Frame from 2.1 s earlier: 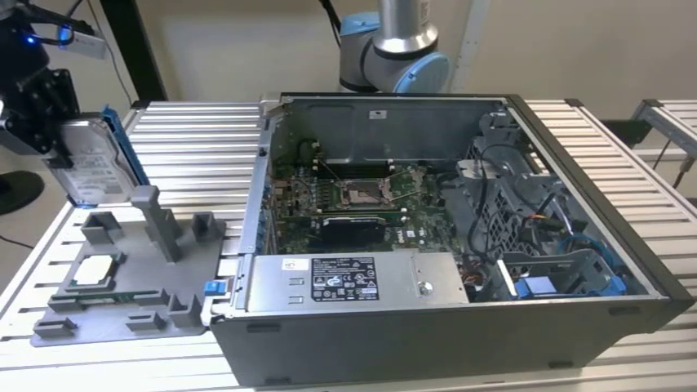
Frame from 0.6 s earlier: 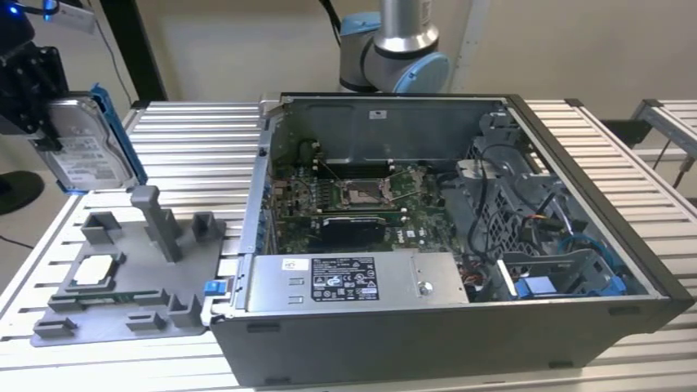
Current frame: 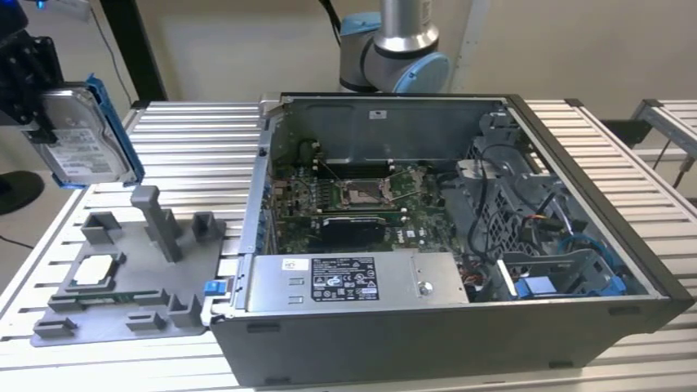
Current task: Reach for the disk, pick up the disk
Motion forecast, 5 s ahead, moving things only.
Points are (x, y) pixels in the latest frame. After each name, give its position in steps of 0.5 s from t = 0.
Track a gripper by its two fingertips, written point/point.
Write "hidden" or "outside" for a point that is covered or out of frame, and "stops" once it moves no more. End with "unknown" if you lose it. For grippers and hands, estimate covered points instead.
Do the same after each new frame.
hard disk in blue caddy: (84, 134) (81, 128) (78, 123) (75, 118) (68, 103) (60, 88) (52, 73) (45, 59) (39, 50) (34, 41) (32, 36)
gripper: (63, 146)/(63, 146) (60, 140)/(60, 140) (57, 135)/(57, 135) (54, 128)/(54, 128) (50, 121)/(50, 121) (43, 107)/(43, 107) (34, 89)/(34, 89) (24, 70)/(24, 70) (14, 49)/(14, 49) stops

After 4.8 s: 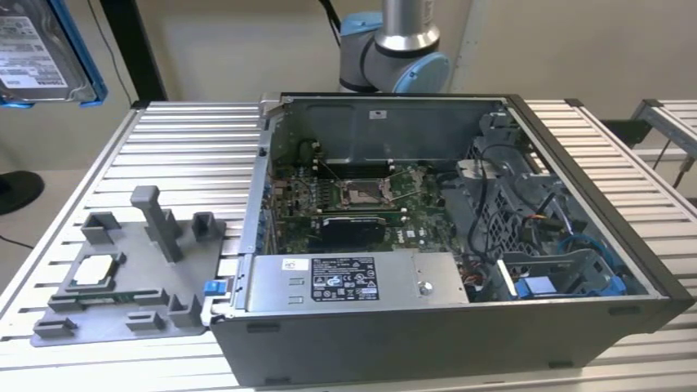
hard disk in blue caddy: (30, 36) (35, 36) (54, 36) (74, 36) (96, 36) (118, 36) (138, 36) (158, 35) (179, 35) (202, 35) (224, 35)
gripper: (12, 46)/(12, 46) (15, 46)/(15, 46) (40, 47)/(40, 47) (65, 48)/(65, 48) (89, 49)/(89, 49) (112, 50)/(112, 50) (135, 52)/(135, 52) (158, 53)/(158, 53) (180, 54)/(180, 54) (202, 55)/(202, 55) (224, 56)/(224, 56)

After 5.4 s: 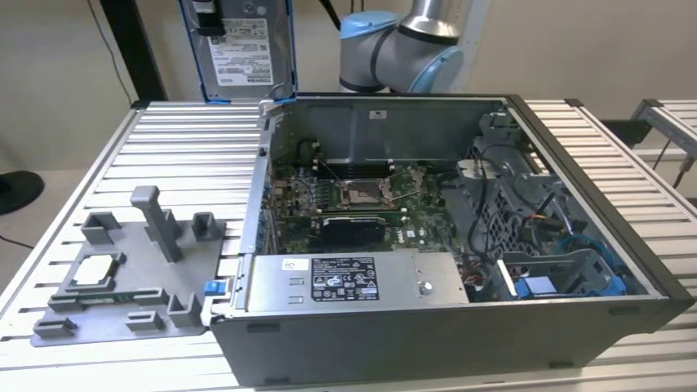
hard disk in blue caddy: (241, 35) (262, 34) (282, 34) (304, 34) (325, 33) (347, 33) (368, 33) (389, 32) (410, 32) (428, 32) (447, 32)
gripper: (241, 57)/(241, 57) (262, 58)/(262, 58) (283, 59)/(283, 59) (303, 61)/(303, 61) (323, 62)/(323, 62) (342, 63)/(342, 63) (361, 64)/(361, 64) (381, 65)/(381, 65) (399, 66)/(399, 66) (417, 67)/(417, 67) (435, 68)/(435, 68)

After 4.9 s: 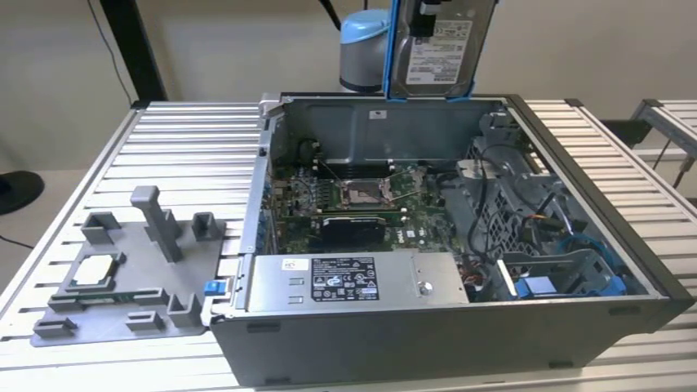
hard disk in blue caddy: (442, 32) (465, 32) (482, 31) (494, 30) (497, 32) (499, 33) (501, 35) (506, 41) (514, 50) (523, 60) (534, 71)
gripper: (432, 68)/(432, 68) (449, 69)/(449, 69) (467, 70)/(467, 70) (474, 70)/(474, 70) (475, 70)/(475, 70) (475, 71)/(475, 71) (478, 75)/(478, 75) (485, 84)/(485, 84) (492, 94)/(492, 94) (500, 105)/(500, 105) (508, 118)/(508, 118)

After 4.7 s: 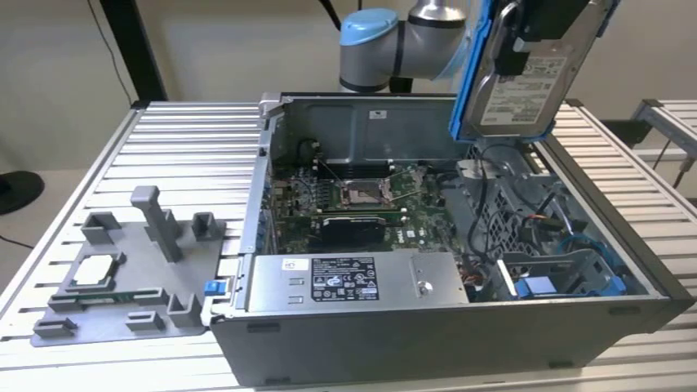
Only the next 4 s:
hard disk in blue caddy: (527, 64) (538, 76) (551, 89) (567, 103) (583, 116) (601, 128) (619, 140) (630, 145) (638, 148)
gripper: (503, 110)/(503, 110) (511, 123)/(511, 123) (521, 137)/(521, 137) (533, 152)/(533, 152) (546, 168)/(546, 168) (562, 185)/(562, 185) (581, 192)/(581, 192) (597, 196)/(597, 196) (599, 197)/(599, 197)

